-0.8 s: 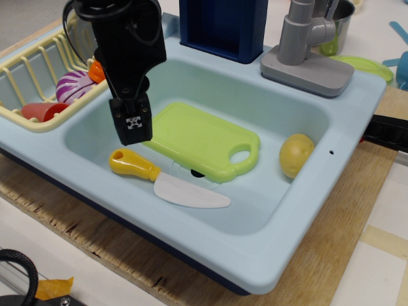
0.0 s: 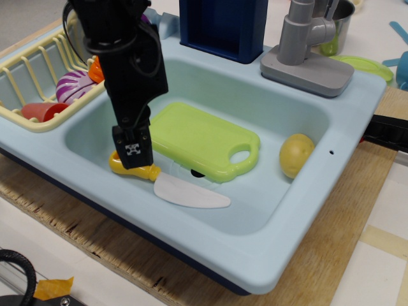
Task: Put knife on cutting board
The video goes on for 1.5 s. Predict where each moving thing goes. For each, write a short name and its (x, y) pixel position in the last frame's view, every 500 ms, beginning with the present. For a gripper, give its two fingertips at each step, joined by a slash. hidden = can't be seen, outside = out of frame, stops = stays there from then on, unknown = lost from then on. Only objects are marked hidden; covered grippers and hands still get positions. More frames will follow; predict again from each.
toy knife with yellow handle: (169, 182) (169, 181) (171, 174) (168, 179)
green cutting board: (199, 140) (198, 138) (196, 131) (195, 129)
black robot gripper: (138, 166)/(147, 134) (137, 182)/(146, 150) (140, 182)/(143, 157) (135, 187)/(138, 170)

